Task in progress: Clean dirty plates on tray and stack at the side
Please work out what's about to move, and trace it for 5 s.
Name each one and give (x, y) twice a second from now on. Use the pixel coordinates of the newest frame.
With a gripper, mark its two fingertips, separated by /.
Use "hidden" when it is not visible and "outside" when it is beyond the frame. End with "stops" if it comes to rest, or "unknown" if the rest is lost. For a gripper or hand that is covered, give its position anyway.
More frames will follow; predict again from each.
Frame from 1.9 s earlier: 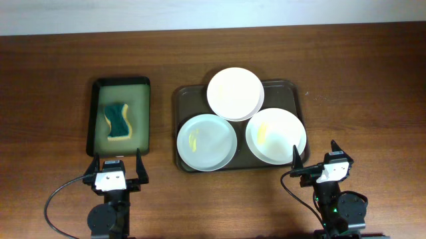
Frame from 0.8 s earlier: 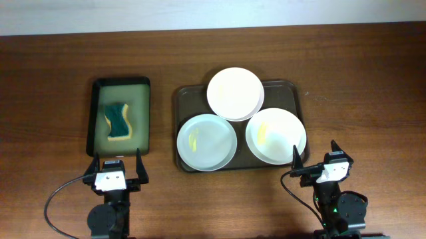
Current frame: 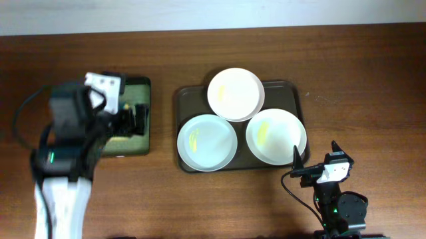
green and yellow sponge: (118, 121) (118, 121) (118, 121) (118, 121) (119, 121) (116, 113) (112, 99) (117, 103) (115, 108) (172, 124) (212, 138)
robot's left gripper: (110, 103)/(147, 107) (105, 114)/(135, 104) (102, 133)/(130, 123) (109, 128)/(133, 123) (108, 122)/(135, 117) (108, 121)/(135, 116) (114, 96)/(114, 96) (119, 100)/(119, 100) (115, 102)/(115, 102) (147, 89)/(147, 89) (222, 139)/(222, 139)

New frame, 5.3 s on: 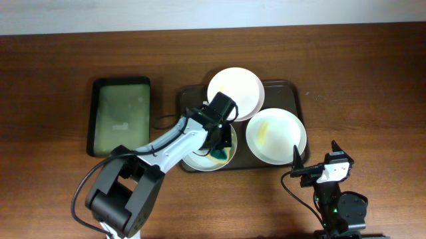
green and yellow sponge: (220, 144) (211, 140) (210, 139) (210, 139) (210, 139) (210, 139) (210, 140) (210, 140) (198, 131) (195, 127) (181, 125)
robot's left gripper: (221, 142)/(221, 142) (190, 117)/(219, 113) (148, 121)/(180, 117) (150, 122)/(182, 118) (159, 125)/(187, 122) (197, 139)/(213, 140) (207, 143)/(220, 145) (211, 142)/(211, 142) (181, 131)/(181, 131) (202, 133)/(202, 133) (174, 132)/(174, 132)
robot's right gripper: (296, 146)/(331, 142) (289, 145)/(324, 134) (269, 118)/(291, 102) (230, 134)/(241, 134) (233, 142)/(236, 142) (235, 142)/(235, 142) (235, 142)/(235, 142) (235, 142)/(235, 142) (233, 142)/(233, 142) (234, 142)/(234, 142) (230, 141)/(230, 141)

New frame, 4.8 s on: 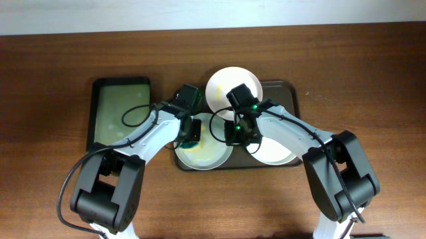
green and yellow sponge: (191, 133) (167, 115) (120, 118) (110, 120) (111, 120) (111, 119) (111, 119) (111, 119) (111, 119) (127, 113) (174, 119)
pale blue plate: (204, 141) (206, 131) hidden hidden (216, 92) (258, 95) (310, 98) (331, 100) stops
pale pink plate: (234, 94) (232, 94) (232, 94) (232, 94) (232, 94) (232, 94) (232, 94) (227, 95) (219, 96) (208, 122) (200, 137)
robot's left gripper: (186, 135)/(186, 135) (167, 113)/(167, 113) (108, 120)/(108, 120) (106, 121)/(106, 121) (108, 121)/(108, 121) (108, 121)/(108, 121) (108, 121)/(108, 121) (108, 120)/(108, 120) (108, 120)/(108, 120) (119, 114)/(119, 114) (171, 118)/(171, 118)
robot's right gripper: (233, 142)/(233, 142) (234, 131)/(235, 131) (228, 96)/(229, 95) (213, 84)/(213, 84) (246, 82)/(246, 82) (350, 81)/(350, 81) (342, 95)/(365, 111) (253, 89)/(272, 92) (245, 97)/(252, 97) (235, 124)/(235, 124) (225, 132)/(225, 132)

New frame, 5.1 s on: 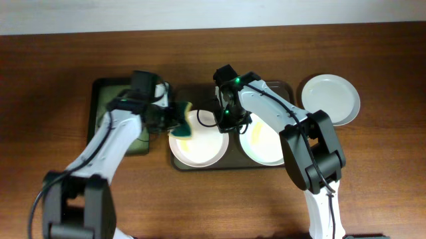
green and yellow sponge: (181, 120) (205, 131) (190, 131) (186, 120) (194, 128) (164, 109) (135, 108) (106, 109) stops
pale pink plate: (199, 138) (203, 133) (197, 132) (198, 131) (199, 131) (198, 125) (203, 111) (207, 97) (331, 81) (331, 98) (331, 99)
robot's left gripper: (182, 121)/(182, 121) (206, 132)/(206, 132) (187, 135)/(187, 135) (180, 120)/(180, 120) (193, 130)/(193, 130) (161, 112)/(161, 112) (102, 109)/(102, 109) stops
robot's right gripper: (225, 131)/(225, 131) (229, 127)/(229, 127) (225, 127)/(225, 127) (227, 126)/(227, 126) (226, 125)/(227, 125) (225, 119)/(225, 119) (226, 67)/(226, 67) (208, 69)/(208, 69) (367, 85)/(367, 86) (318, 95)/(339, 106) (268, 126)/(290, 119)

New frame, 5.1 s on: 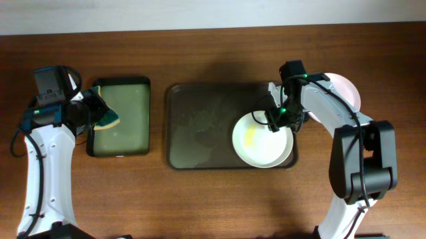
green and yellow sponge: (104, 110) (104, 110) (144, 116) (184, 122) (224, 128) (194, 112) (214, 123) (184, 94) (116, 105) (115, 115) (114, 121)
cream white plate: (263, 139) (261, 139) (248, 136) (236, 132) (223, 129) (219, 129) (220, 130) (228, 125) (223, 79) (220, 79) (234, 79)
robot's left gripper: (100, 110)/(100, 110) (100, 110)/(100, 110) (141, 104)/(141, 104) (208, 119)/(208, 119) (223, 129)/(223, 129) (189, 111)/(189, 111) (212, 123)/(212, 123) (167, 95)/(167, 95) (113, 105)/(113, 105) (108, 125)/(126, 113) (82, 99)/(113, 81)
robot's right gripper: (270, 129)/(288, 123) (274, 146)/(291, 146) (266, 134)/(266, 134) (253, 128)/(253, 128) (250, 128)/(250, 128) (247, 129)/(247, 129) (248, 129)/(248, 129) (256, 121)/(256, 121) (238, 64)/(238, 64) (229, 66)/(229, 66) (232, 74)/(232, 74)

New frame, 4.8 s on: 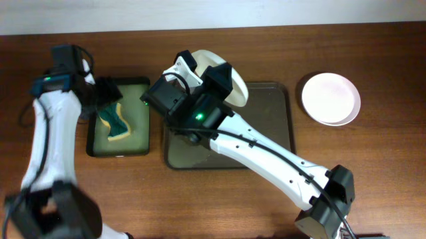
cream white plate: (219, 78) (256, 79) (307, 91) (331, 98) stops
robot's left gripper: (98, 109)/(121, 96) (83, 100)/(113, 81) (82, 100)/(113, 81) (82, 100)/(113, 81) (83, 100)/(113, 81) (82, 100)/(113, 81) (83, 100)/(114, 81) (83, 100)/(114, 81) (83, 100)/(114, 81) (93, 133)/(128, 120) (104, 143)/(142, 145)
robot's right gripper: (229, 66)/(229, 66) (240, 87)/(240, 87) (368, 102)/(368, 102) (348, 95)/(365, 111) (287, 136)/(313, 139) (271, 157)/(298, 140) (279, 154)/(313, 136) (298, 146)/(334, 142) stops

